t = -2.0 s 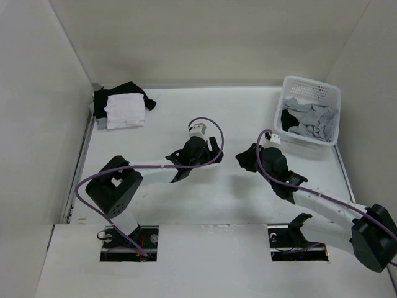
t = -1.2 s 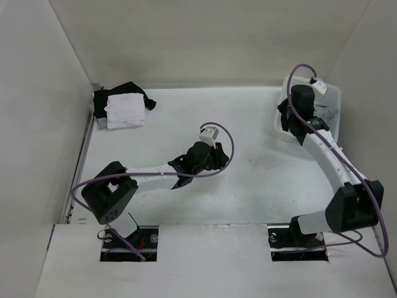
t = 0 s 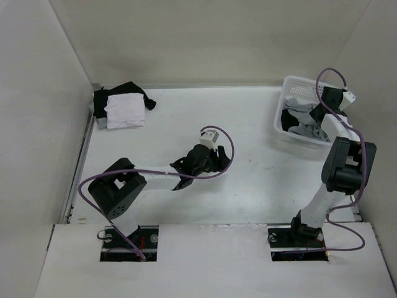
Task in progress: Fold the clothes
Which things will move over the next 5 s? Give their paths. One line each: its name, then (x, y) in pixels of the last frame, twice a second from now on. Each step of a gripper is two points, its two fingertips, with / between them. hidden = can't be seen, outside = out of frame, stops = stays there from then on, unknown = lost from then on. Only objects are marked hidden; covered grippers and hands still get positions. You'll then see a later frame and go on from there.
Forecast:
grey tank top: (312, 120) (311, 120) (308, 100) (295, 97) (254, 139) (213, 181) (206, 182) (199, 143) (199, 143) (199, 143) (199, 139)
robot's left gripper: (221, 159)/(231, 161) (221, 159)/(231, 161) (219, 158)/(229, 160) (198, 144)/(207, 142) (152, 139)/(159, 132) (170, 173)/(179, 168) (188, 171)/(190, 171) (164, 126)/(173, 120) (159, 163)/(165, 159) (165, 156)/(168, 154) (167, 146)/(169, 145)
robot's right gripper: (317, 115)/(321, 119) (316, 118)/(317, 120) (315, 103)/(315, 103) outside (237, 134)/(237, 134) (248, 158)/(248, 158) (246, 156)/(246, 156) (238, 139)/(238, 139) stops

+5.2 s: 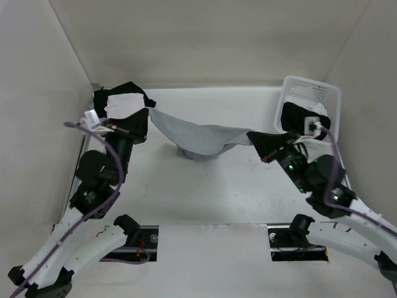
grey tank top: (198, 137) (201, 140) (208, 113) (208, 85) (204, 121) (198, 166) (199, 154) (202, 137) (207, 133) stops
robot's left gripper: (145, 108)/(147, 108) (113, 81)/(115, 81) (144, 85)/(146, 84) (122, 32)/(123, 31) (148, 120)/(149, 119) (135, 167)/(137, 166) (149, 146)/(151, 145) (157, 108)/(159, 107) (155, 113)/(162, 107) (157, 165)/(165, 160) (160, 165)/(167, 159)
robot's right gripper: (250, 130)/(250, 130) (290, 91)/(290, 91) (233, 78)/(233, 78) (261, 3)/(261, 3) (240, 128)/(240, 128) (234, 211)/(234, 211) (242, 161)/(242, 161) (241, 113)/(241, 113) (240, 108)/(246, 112) (247, 152)/(252, 156) (248, 156)/(255, 161)

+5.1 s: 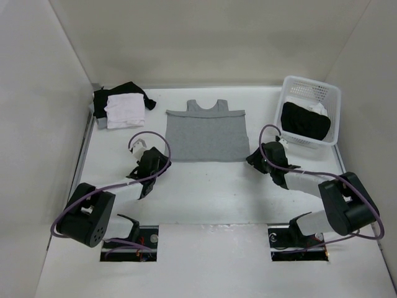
grey tank top: (207, 133) (207, 133) (203, 142) (203, 159) (207, 173) (208, 171) (205, 155) (202, 156) (201, 163) (200, 168) (200, 168)
robot's left gripper: (161, 164)/(168, 158) (166, 160)/(169, 158) (164, 154)/(166, 153) (154, 154)/(155, 154) (125, 135)/(126, 135) (151, 142)/(153, 141) (162, 126)/(163, 125) (159, 129)/(160, 128) (153, 151)/(154, 150) (148, 172)/(150, 170) (167, 169)/(172, 166)
robot's right gripper: (247, 158)/(253, 162) (248, 158)/(250, 159) (249, 160)/(249, 160) (257, 168)/(257, 168) (270, 159)/(270, 159) (264, 142)/(264, 142) (251, 127)/(251, 127) (248, 131)/(248, 131) (247, 158)/(247, 158) (246, 179)/(247, 179) (244, 170)/(251, 174)

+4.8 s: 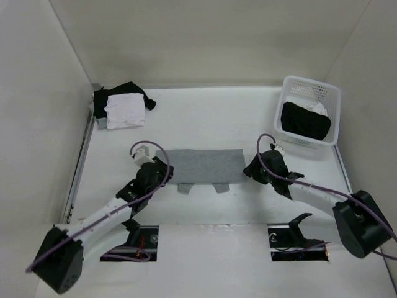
grey tank top: (200, 168) (200, 168) (205, 169) (199, 169) (191, 169) (183, 169) (182, 169) (181, 169) (181, 170) (182, 169) (184, 169)
robot's left gripper: (167, 169)/(172, 166) (191, 166)/(196, 164) (188, 161)/(193, 160) (176, 152)/(180, 150) (154, 147)/(158, 144) (161, 152)/(165, 149) (171, 171)/(175, 169) (157, 171)/(162, 165) (156, 176)/(161, 173) (155, 175)/(160, 172) (158, 170)/(161, 168)
robot's right gripper: (244, 170)/(251, 174) (236, 167)/(240, 170) (240, 168)/(240, 168) (219, 160)/(219, 160) (170, 163)/(172, 163) (176, 156)/(176, 156) (188, 155)/(189, 155) (200, 151)/(201, 151) (200, 157)/(207, 158) (205, 157)/(205, 157) (206, 157)/(206, 157)

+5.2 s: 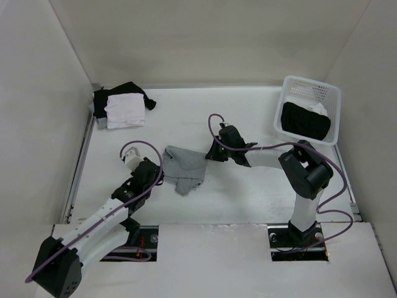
robot's left gripper: (157, 170)/(160, 167) (161, 177)/(166, 174) (164, 171)/(168, 169) (161, 171)/(166, 168) (164, 170)/(166, 169) (156, 171)/(157, 170) (155, 175)/(160, 172) (177, 157)/(180, 155) (172, 150)/(174, 148) (158, 149)/(166, 143) (159, 184)/(170, 175)
robot's right gripper: (206, 157)/(206, 157) (206, 157)/(206, 157) (206, 157)/(206, 157) (206, 157)/(206, 157) (206, 157)/(206, 157) (207, 157)/(207, 157) (206, 156)/(212, 157) (196, 167)/(196, 167) (197, 177)/(197, 177) (196, 174)/(204, 174) (206, 169)/(215, 169)

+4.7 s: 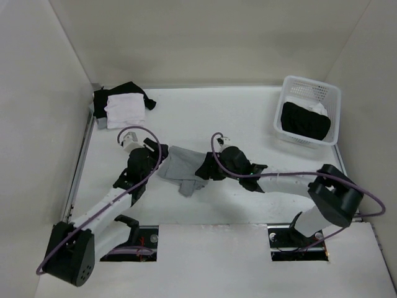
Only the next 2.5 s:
grey tank top: (185, 168) (188, 169) (192, 161) (182, 116) (117, 104) (116, 104)
robot's left gripper: (157, 152)/(166, 145) (160, 183)/(170, 174) (176, 164)/(178, 163) (163, 98)/(165, 96) (110, 134)/(113, 123) (167, 132)/(178, 123)
robot's right gripper: (196, 173)/(204, 173) (206, 169)/(215, 169) (206, 169)/(216, 169) (213, 166)/(222, 166) (211, 169)/(221, 169) (215, 163)/(222, 163)

